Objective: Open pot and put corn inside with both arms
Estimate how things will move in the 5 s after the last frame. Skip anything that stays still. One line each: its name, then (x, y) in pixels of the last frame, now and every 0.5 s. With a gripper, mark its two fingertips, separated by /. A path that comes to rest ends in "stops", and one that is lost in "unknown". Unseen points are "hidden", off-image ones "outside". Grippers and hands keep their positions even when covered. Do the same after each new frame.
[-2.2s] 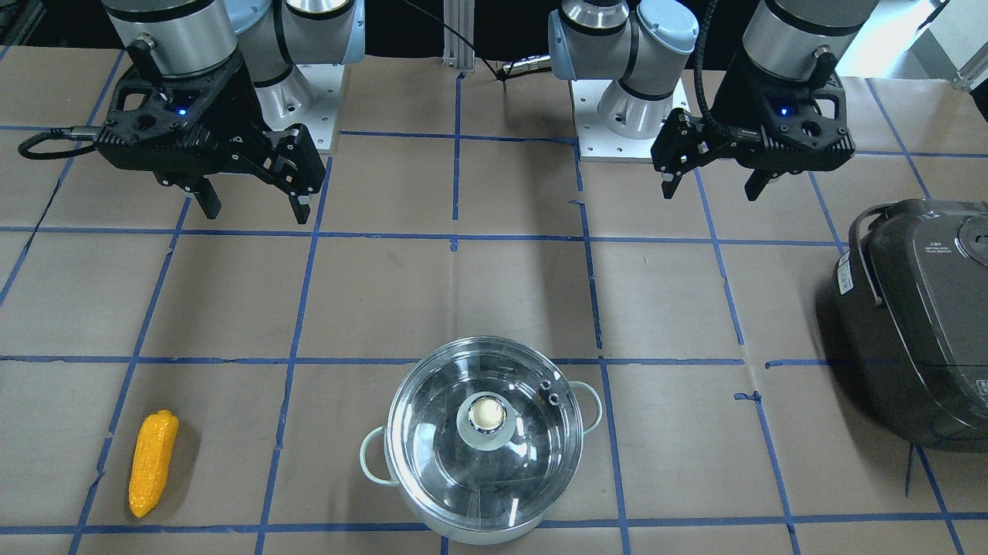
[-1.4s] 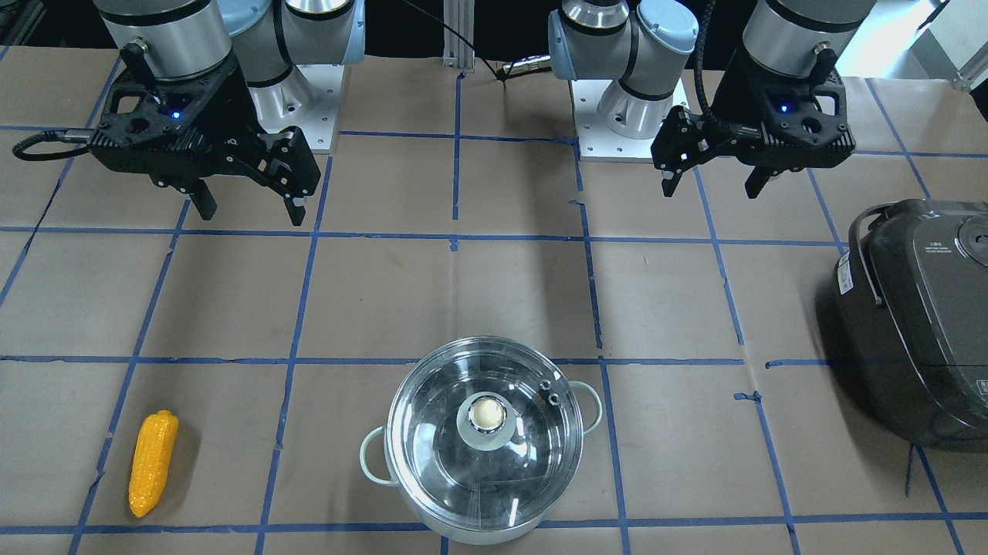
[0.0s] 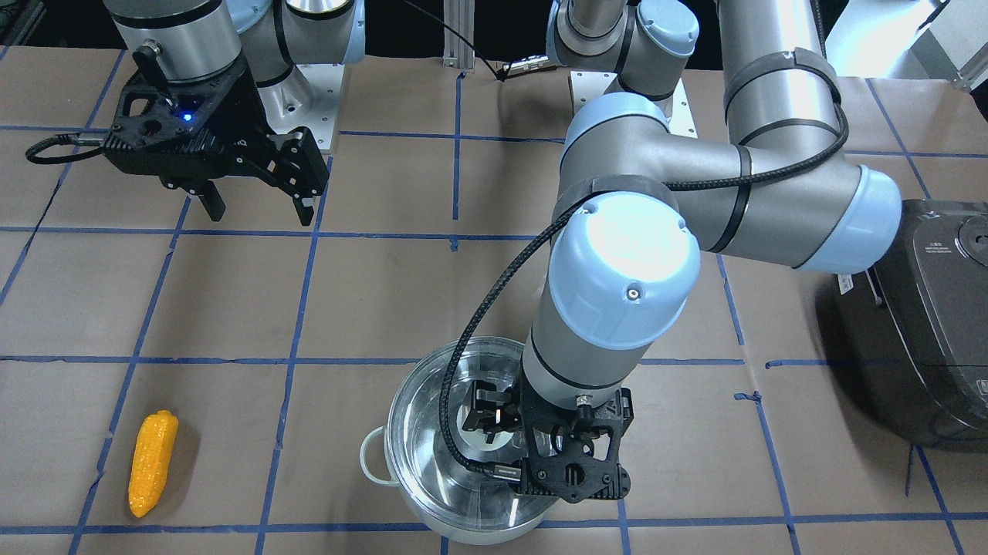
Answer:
glass pot lid: (485, 430) (485, 430) (485, 430) (485, 430) (485, 430) (491, 424) (503, 412) (585, 421) (682, 435) (738, 447) (710, 455)
robot's left gripper: (574, 439)/(493, 435) (550, 453)/(473, 448) (547, 450)/(471, 445) (533, 434)/(459, 429) (522, 425)/(449, 421) (503, 425)/(465, 422) (517, 406)/(476, 404) (658, 403)/(614, 399) (796, 420)/(758, 419) (762, 442)/(731, 444) (742, 443)/(707, 447)
robot's right gripper: (307, 220)/(226, 217) (307, 220)/(226, 216) (307, 220)/(226, 216) (307, 220)/(225, 217) (301, 222)/(219, 218) (295, 222)/(213, 219) (294, 222)/(212, 218) (296, 221)/(214, 218) (294, 222)/(212, 218) (292, 220)/(211, 217) (256, 274)/(179, 268)

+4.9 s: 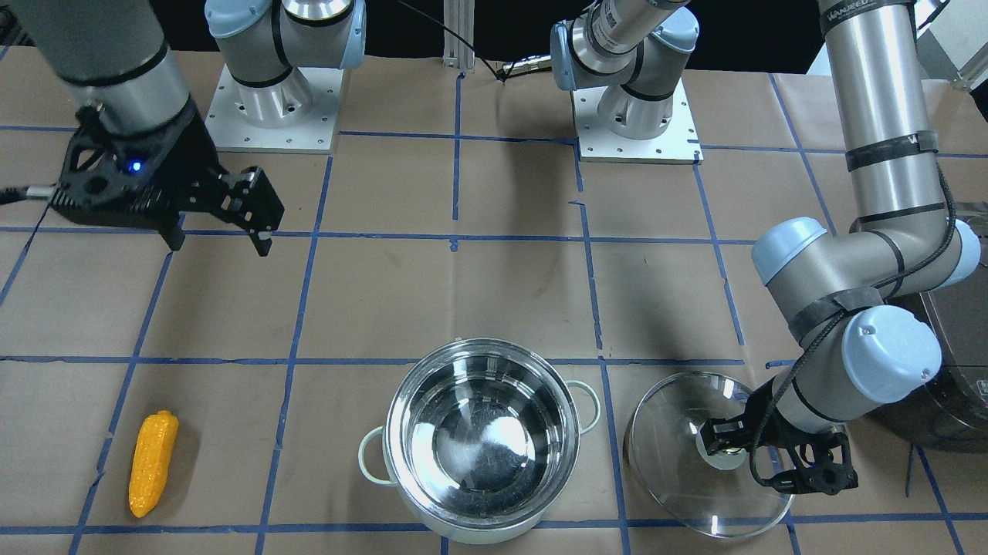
yellow corn cob: (153, 462) (153, 462) (153, 462) (153, 462) (150, 463) (188, 467) (267, 474) (345, 481) (401, 464) (457, 447) (483, 435)
robot's left gripper: (742, 444)/(711, 447) (756, 433)/(698, 438) (775, 324)/(704, 326) (764, 227)/(687, 226) (744, 217)/(667, 212) (752, 212)/(674, 209) stops
robot's right gripper: (265, 254)/(186, 249) (201, 365)/(130, 358) (147, 433)/(83, 432) (162, 445)/(103, 446) (175, 445)/(122, 446) (170, 443)/(138, 444) (176, 455)/(143, 458) (361, 442)/(325, 446) (475, 436)/(445, 441) (495, 412)/(468, 418) (491, 409)/(462, 415)

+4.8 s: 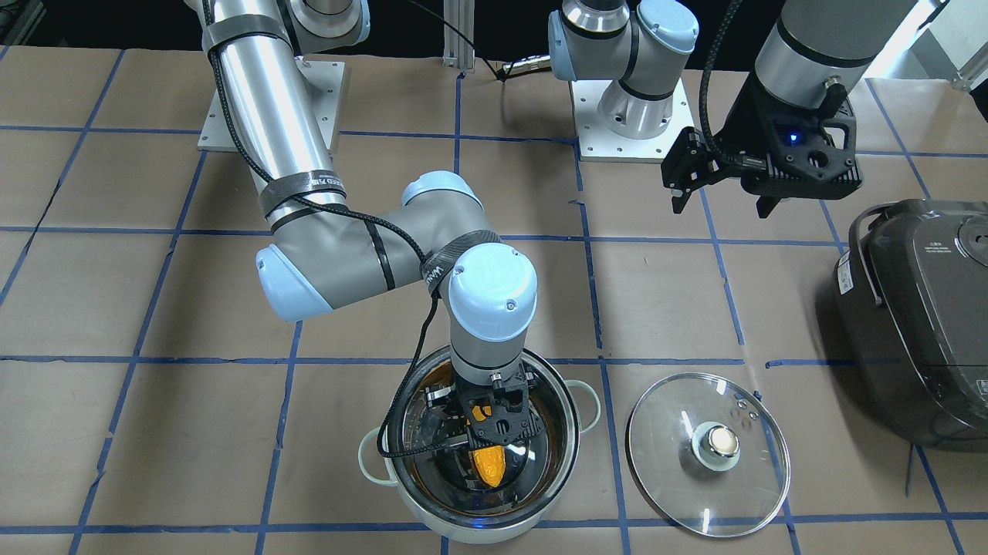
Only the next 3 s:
robot's right gripper: (494, 410)/(467, 416) (495, 405)/(444, 415) (389, 331)/(306, 335) (279, 238)/(194, 237) (275, 212)/(196, 211) (282, 219)/(201, 218) (280, 225)/(199, 224)

